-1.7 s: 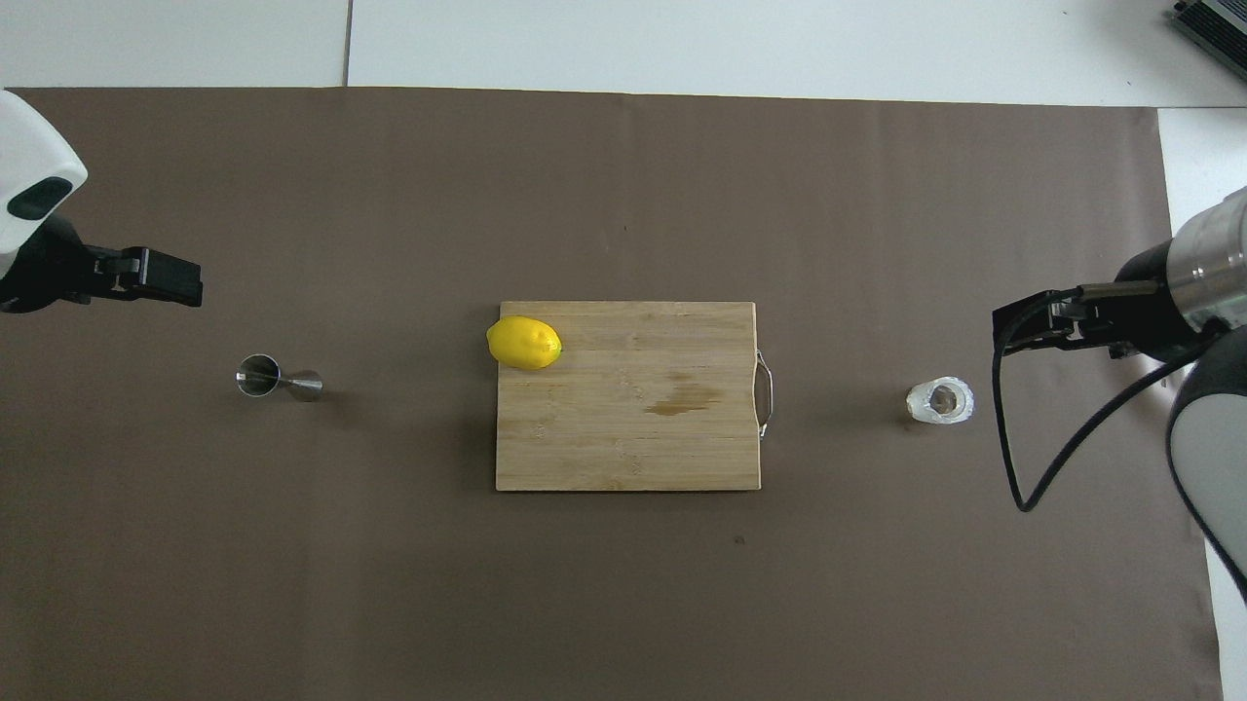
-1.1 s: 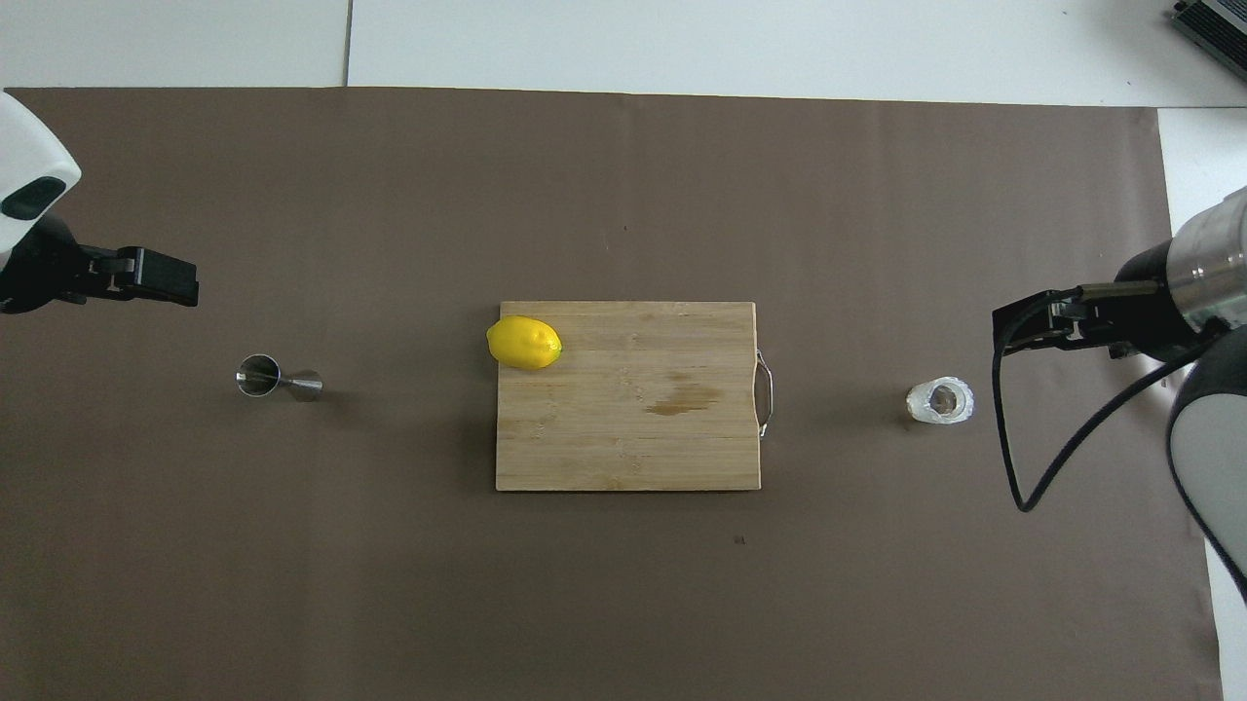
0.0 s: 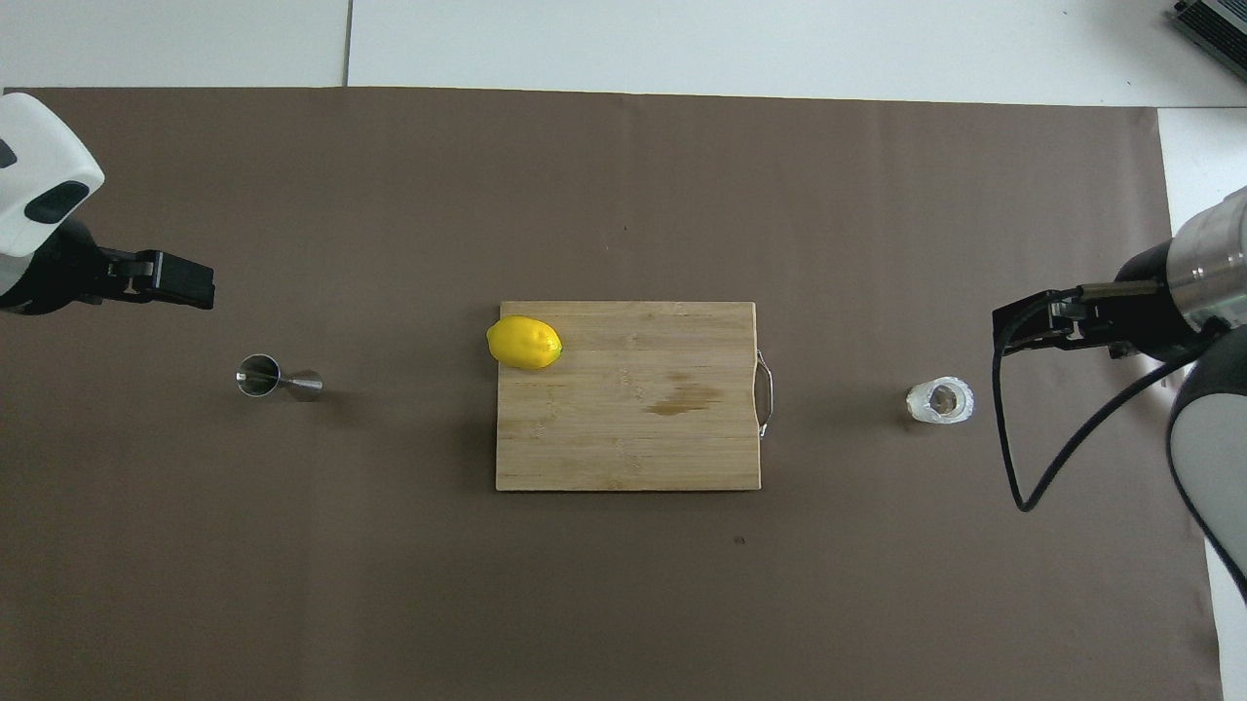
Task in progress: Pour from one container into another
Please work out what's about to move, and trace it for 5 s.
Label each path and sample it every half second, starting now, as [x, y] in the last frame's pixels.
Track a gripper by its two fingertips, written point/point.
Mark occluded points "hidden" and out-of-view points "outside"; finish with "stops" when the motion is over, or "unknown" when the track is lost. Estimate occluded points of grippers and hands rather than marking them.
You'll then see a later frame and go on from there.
robot's left gripper: [215, 294]/[114, 290] [202, 293]/[99, 291] [203, 293]/[99, 289] [219, 335]/[137, 348] [222, 374]/[163, 420] [229, 364]/[189, 438] [222, 365]/[192, 442] [225, 360]/[201, 438] [258, 337]/[241, 412] [269, 341]/[252, 414] [285, 344]/[268, 415]

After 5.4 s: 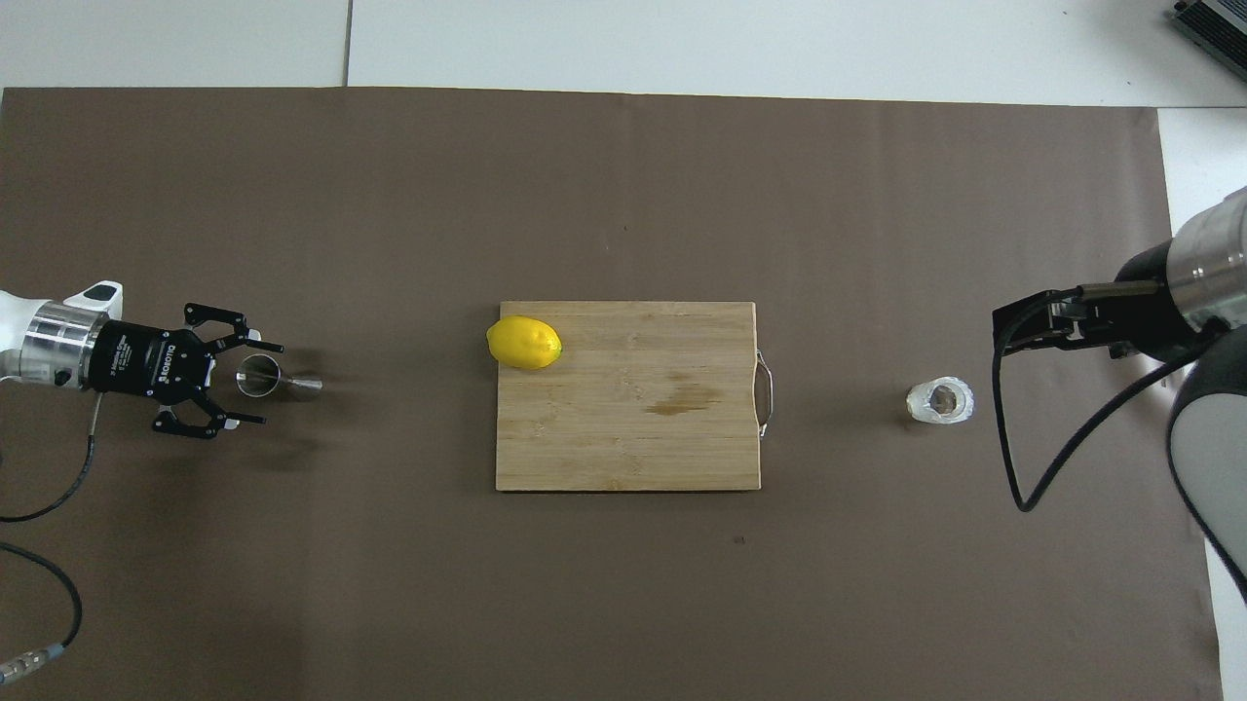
metal jigger: [275, 380] [275, 382] [273, 385] [275, 386] [264, 387] [256, 386] [263, 381] [298, 368] [391, 347] [526, 330] [619, 335]
robot's left gripper: [290, 349]/[274, 413] [293, 360]/[279, 413] [290, 365]/[277, 413] [292, 365]/[280, 410] [295, 373]/[288, 400] [296, 376]/[290, 397] [303, 378]/[300, 389] [330, 370]/[326, 381] [437, 341]/[433, 354] [584, 318]/[583, 330] [664, 323]/[666, 334]

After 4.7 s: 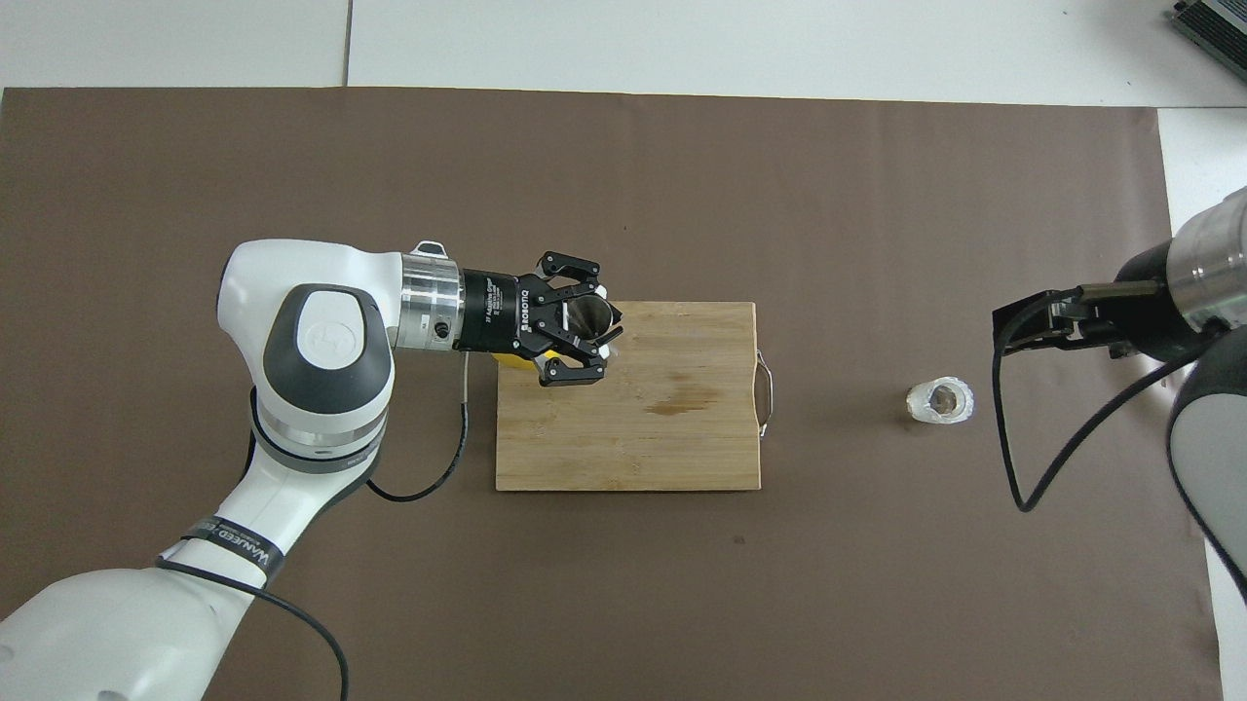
metal jigger: [590, 323] [646, 346] [652, 367] [658, 375] stops
robot's left gripper: [635, 316]/[635, 328] [681, 334]/[684, 345] [685, 356]/[687, 367] [677, 337]/[685, 384] [663, 314]/[666, 392] [558, 327]/[534, 408] [436, 344]/[382, 400] [351, 345]/[277, 368] [261, 332]/[169, 336] [215, 316]/[120, 322] [190, 317]/[93, 326]
robot's right gripper: [1111, 345]/[1003, 343] [1111, 345]/[1003, 343] [1111, 345]/[1003, 343] [1111, 345]/[1003, 343] [1111, 345]/[1003, 343] [1114, 345]/[1006, 342] [1122, 361]/[1011, 358] [1097, 356]/[1002, 385] [1067, 340]/[1014, 407] [1027, 330]/[1013, 405] [1001, 352]/[1002, 424]

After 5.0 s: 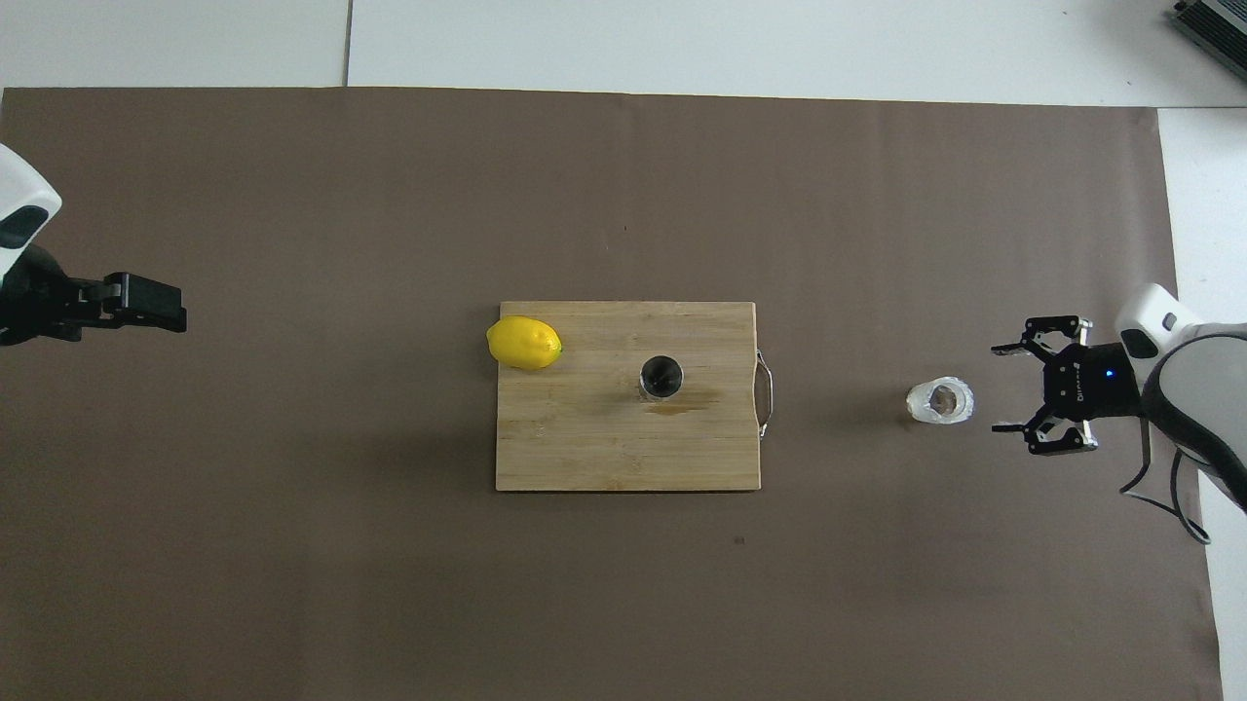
small clear glass: [939, 401] [939, 401] [939, 401] [939, 401] [939, 401] [939, 401] [929, 386] [871, 360] [800, 352] [728, 347] [701, 360]
robot's left gripper: [189, 317]/[93, 326] [164, 335]/[62, 345] [151, 356]/[43, 364] [151, 356]/[44, 365] [149, 356]/[41, 364] [165, 346]/[58, 352] [172, 347]/[65, 352] [170, 347]/[63, 352] [168, 338]/[62, 345] [162, 338]/[59, 346] [169, 336]/[67, 336]
robot's right gripper: [1000, 353]/[1001, 424] [963, 362]/[967, 430] [947, 372]/[951, 438] [939, 373]/[945, 439] [931, 374]/[937, 437] [927, 384]/[930, 421] [917, 371]/[919, 408] [863, 343]/[863, 384] [794, 323]/[791, 365] [736, 325]/[732, 368] [721, 334]/[722, 377]

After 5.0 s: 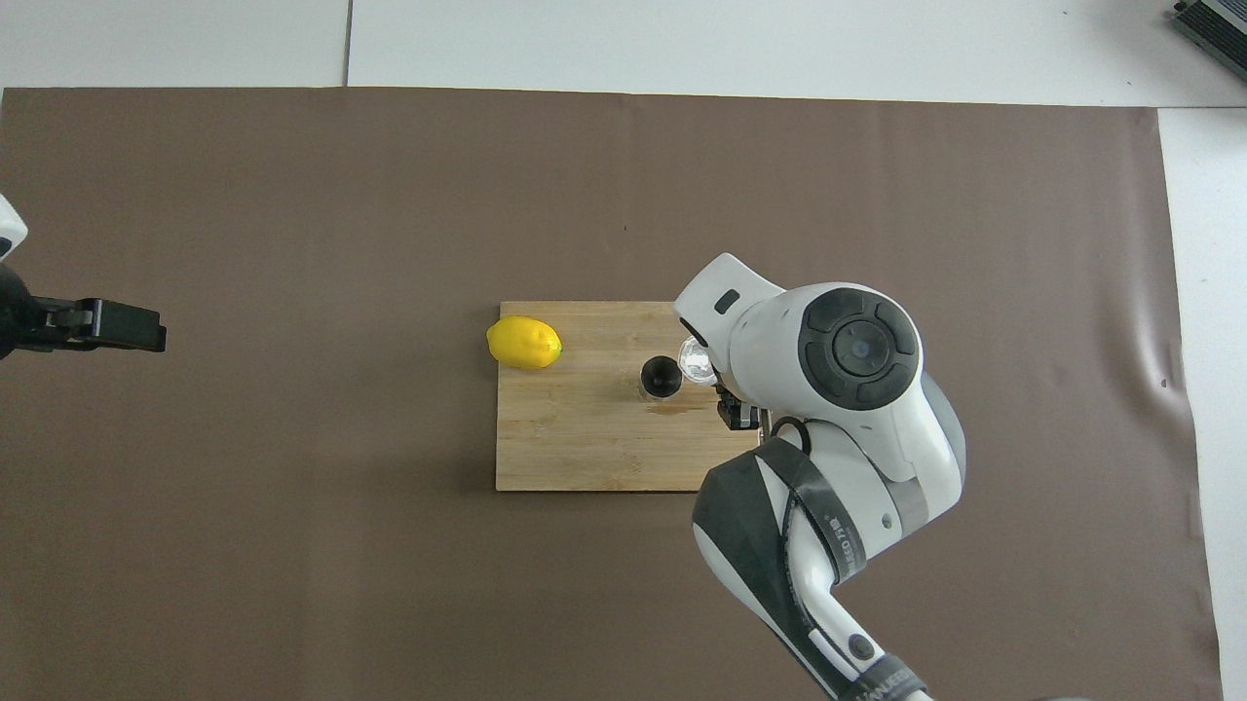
small clear glass: [701, 360] hidden [709, 349] [708, 345] [706, 342] [704, 343] [703, 345] [705, 351] [712, 353] [727, 350] [804, 347]
robot's right gripper: [722, 334]/[723, 377] [706, 338]/[710, 380] [713, 321]/[721, 363] [702, 314]/[715, 354] [697, 311]/[714, 350] [695, 315]/[714, 352] [700, 316]/[719, 353] [697, 329]/[712, 369] [717, 326]/[725, 368] [747, 320]/[750, 363] [811, 324]/[813, 365]

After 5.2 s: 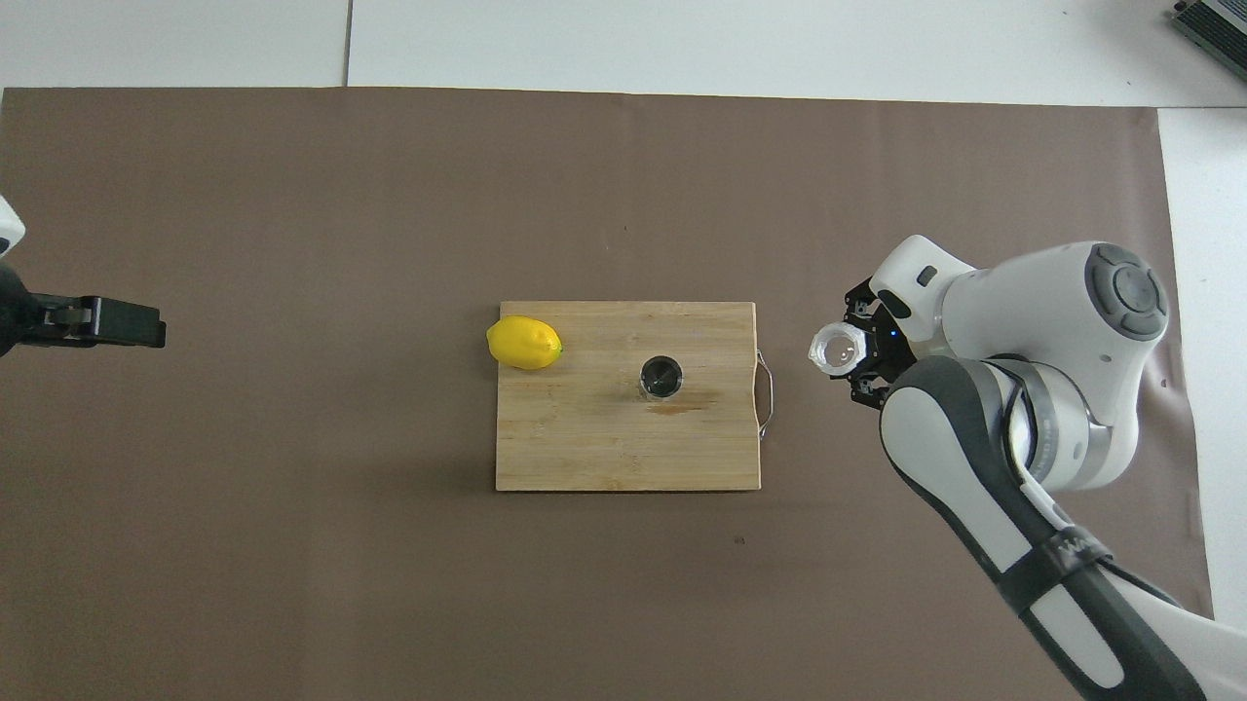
small clear glass: [838, 349] [864, 364] [910, 390] [923, 391] stops
robot's left gripper: [168, 331]/[65, 331] [168, 331]/[65, 331] [168, 331]/[65, 331] [168, 331]/[65, 331] [168, 331]/[65, 331] [168, 331]/[65, 331] [168, 331]/[65, 331] [168, 331]/[65, 331] [169, 331]/[65, 331] [173, 339]/[70, 339] [200, 339]/[103, 338]
robot's right gripper: [840, 332]/[842, 372] [883, 358]/[885, 396] [909, 375]/[912, 411] [926, 372]/[929, 417] [952, 343]/[950, 412] [986, 337]/[967, 406] [1045, 278]/[993, 338] [1094, 277]/[1004, 302] [1100, 333]/[993, 322] [1100, 337]/[994, 323] [1116, 340]/[1010, 324]

